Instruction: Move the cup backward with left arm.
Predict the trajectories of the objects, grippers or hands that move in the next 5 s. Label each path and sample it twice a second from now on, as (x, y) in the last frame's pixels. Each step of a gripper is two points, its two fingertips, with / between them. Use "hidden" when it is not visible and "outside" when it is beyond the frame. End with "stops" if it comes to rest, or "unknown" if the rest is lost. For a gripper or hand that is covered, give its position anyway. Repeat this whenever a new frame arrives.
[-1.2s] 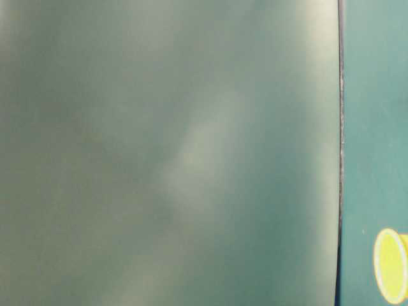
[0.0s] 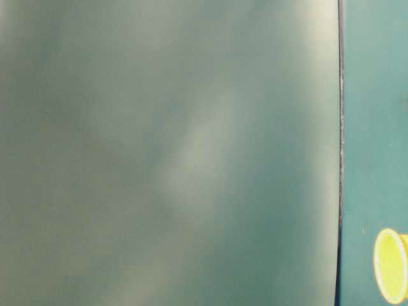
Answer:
yellow-orange plastic cup: (398, 266) (398, 266) (398, 266) (398, 266) (398, 263) (398, 258) (393, 249) (377, 232) (358, 222) (340, 213) (334, 216)
black robot gripper: outside outside outside (396, 287)/(407, 305) (398, 261)/(407, 291) (402, 253)/(407, 284) (393, 244)/(407, 263) (376, 227)/(402, 221) (360, 215)/(377, 209) (345, 205)/(355, 200) (339, 207)/(348, 202)

